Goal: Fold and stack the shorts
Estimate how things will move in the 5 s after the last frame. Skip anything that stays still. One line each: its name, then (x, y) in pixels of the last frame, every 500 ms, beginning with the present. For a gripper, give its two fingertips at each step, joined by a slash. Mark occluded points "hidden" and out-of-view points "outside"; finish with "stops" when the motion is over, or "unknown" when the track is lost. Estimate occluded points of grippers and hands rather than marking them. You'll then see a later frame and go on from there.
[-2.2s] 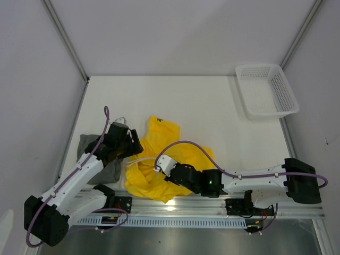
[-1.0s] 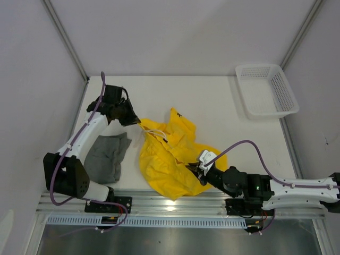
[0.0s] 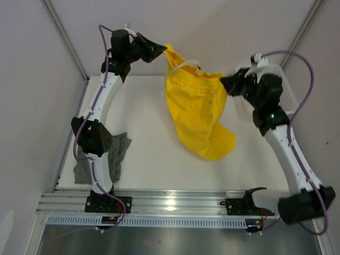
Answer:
yellow shorts: (198, 106) (181, 118) (164, 130) (185, 74) (190, 79) (178, 134) (174, 155) (175, 156) (175, 157) (176, 156) (182, 150)
robot's left gripper: (165, 48)/(165, 48) (126, 32)/(126, 32) (90, 37)/(90, 37) (131, 25)/(131, 25) (139, 66)/(139, 66) (129, 115)/(130, 113) (120, 104)/(125, 93) (116, 107)/(127, 97) (119, 115)/(131, 105) (124, 116)/(133, 108) (127, 113)/(134, 107)
robot's right gripper: (222, 78)/(222, 78) (230, 60)/(230, 60) (239, 70)/(239, 70) (221, 20)/(221, 20) (221, 66)/(221, 66) (175, 180)/(174, 164) (182, 150)/(194, 143) (202, 120)/(215, 122) (209, 118)/(223, 121) (213, 115)/(213, 115) (221, 101)/(221, 101)

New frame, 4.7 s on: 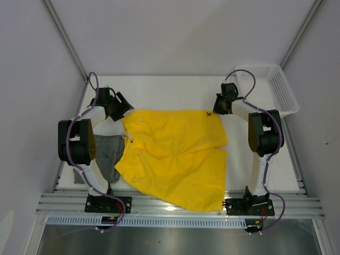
yellow shorts: (176, 156) (185, 147) (188, 144) (188, 144) (189, 144) (188, 143) (186, 139) (184, 135) (183, 132) stops
robot's left gripper: (125, 116)/(133, 108) (127, 108)/(135, 102) (137, 110)/(146, 104) (138, 121)/(146, 115) (141, 117)/(146, 111) (142, 110)/(144, 107) (142, 100)/(145, 96) (135, 95)/(144, 85) (123, 108)/(135, 98) (123, 133)/(135, 123) (121, 136)/(133, 126)
robot's right gripper: (215, 112)/(215, 112) (222, 94)/(222, 94) (221, 93)/(221, 93) (221, 93)/(221, 93) (222, 93)/(222, 93) (221, 92)/(221, 92) (220, 91)/(220, 91) (214, 71)/(223, 75) (212, 103)/(222, 107) (203, 163)/(213, 166) (210, 174)/(219, 178)

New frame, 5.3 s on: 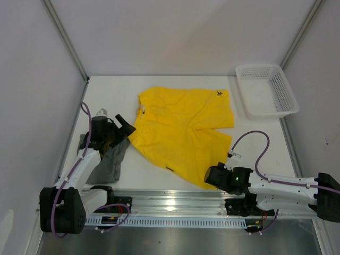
yellow shorts: (184, 132) (186, 130) (189, 126) (189, 124) (189, 124) (189, 124) (189, 124) (189, 124) (189, 124) (190, 123) (191, 121)
robot's left gripper: (122, 138)/(134, 129) (124, 140)/(136, 130) (134, 141)/(147, 132) (132, 139)/(145, 131) (130, 141)/(144, 132) (129, 141)/(143, 132) (130, 142)/(144, 133) (132, 143)/(146, 134) (131, 143)/(146, 135) (134, 145)/(148, 137) (141, 149)/(148, 144)
robot's right gripper: (213, 180)/(221, 183) (218, 169)/(218, 169) (231, 153)/(231, 153) (232, 146)/(237, 149) (233, 161)/(239, 166) (232, 165)/(237, 172) (231, 161)/(236, 168) (230, 159)/(235, 166) (234, 163)/(234, 163) (239, 154)/(239, 154) (238, 153)/(238, 153)

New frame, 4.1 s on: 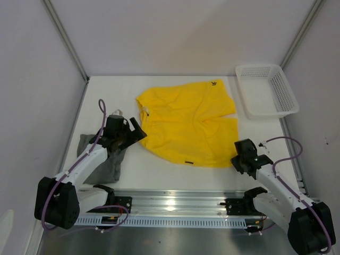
yellow shorts: (189, 124) (190, 122) (191, 121) (192, 120) (191, 119) (190, 119) (189, 113) (186, 103) (184, 103) (186, 112) (190, 126)
robot's left gripper: (131, 143)/(146, 135) (135, 147)/(148, 139) (142, 149)/(148, 144) (149, 143)/(149, 143) (142, 146)/(142, 146) (140, 142)/(140, 142) (138, 115)/(138, 115) (134, 104)/(134, 104) (135, 111)/(135, 111) (140, 133)/(140, 133) (137, 136)/(137, 136)
robot's right gripper: (234, 163)/(234, 163) (239, 154)/(239, 154) (238, 153)/(238, 153) (238, 154)/(238, 154) (242, 160)/(242, 160) (249, 138)/(249, 138) (242, 104)/(242, 104) (231, 81)/(231, 81) (230, 86)/(230, 86) (245, 117)/(245, 117) (250, 121)/(250, 121)

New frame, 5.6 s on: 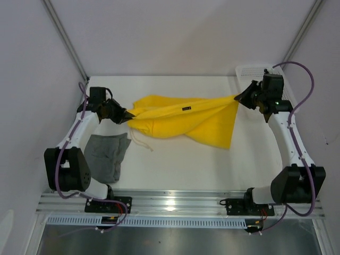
yellow shorts: (186, 118) (182, 105) (180, 104) (179, 104) (185, 108) (197, 116) stops
robot's left gripper: (133, 117)/(133, 117) (134, 101)/(137, 96) (129, 99)/(136, 84) (126, 117)/(135, 105) (127, 119)/(137, 108) (132, 119)/(143, 110) (133, 106)/(145, 99) (137, 104)/(147, 92) (142, 106)/(152, 94) (141, 106)/(151, 93) (146, 100)/(156, 88)
robot's right gripper: (237, 98)/(237, 98) (223, 81)/(224, 82) (216, 84)/(229, 92) (215, 109)/(226, 115) (219, 131)/(219, 131) (227, 118)/(240, 124) (219, 110)/(232, 115) (229, 93)/(239, 102) (230, 100)/(237, 109) (232, 103)/(234, 106) (232, 100)/(232, 100)

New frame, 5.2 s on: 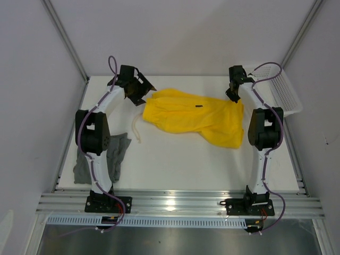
yellow shorts: (197, 116) (197, 116) (196, 116) (195, 120) (194, 138) (193, 139) (193, 139) (195, 145) (196, 147) stops
robot's left gripper: (146, 102)/(156, 91) (149, 107)/(156, 98) (152, 105)/(152, 105) (146, 128)/(146, 128) (131, 153)/(142, 145) (129, 132)/(142, 123) (138, 115)/(148, 106) (146, 116)/(155, 107) (148, 119)/(155, 112) (149, 119)/(156, 112) (151, 122)/(158, 115)
robot's right gripper: (232, 99)/(232, 99) (233, 99)/(233, 99) (234, 94)/(234, 94) (232, 122)/(232, 122) (230, 153)/(240, 161) (202, 131)/(214, 134) (152, 141)/(163, 138) (155, 157)/(162, 154) stops

